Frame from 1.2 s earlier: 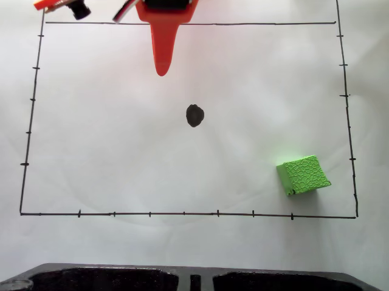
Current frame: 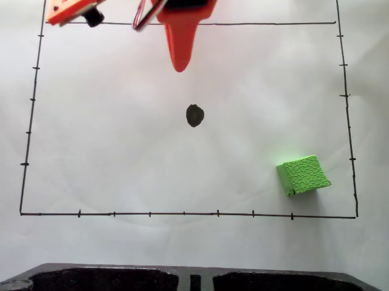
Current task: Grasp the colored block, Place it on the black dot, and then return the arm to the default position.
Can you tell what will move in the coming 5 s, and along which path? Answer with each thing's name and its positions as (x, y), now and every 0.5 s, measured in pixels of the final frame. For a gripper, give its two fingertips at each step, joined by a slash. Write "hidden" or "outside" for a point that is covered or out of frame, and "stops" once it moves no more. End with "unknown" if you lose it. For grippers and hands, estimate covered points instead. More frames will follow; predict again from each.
green textured cube: (303, 175) (303, 175) (303, 175) (303, 175) (303, 175) (303, 175) (303, 175) (302, 175) (257, 146) (207, 116) (189, 110)
gripper: (180, 77)/(180, 77) (233, 104)/(233, 104) (296, 139)/(297, 139) (304, 142)/(308, 170) (292, 150)/(299, 203) (294, 156)/(302, 204) (300, 163)/(308, 204) (297, 163)/(301, 183) (276, 140)/(279, 161) (197, 92)/(197, 112) (186, 100)/(186, 119)

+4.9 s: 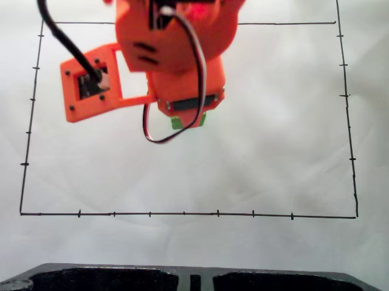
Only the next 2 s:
gripper: (186, 99)/(186, 118) (191, 99)/(191, 120) (191, 85)/(192, 141) (188, 38)/(199, 106) (164, 27)/(167, 39)

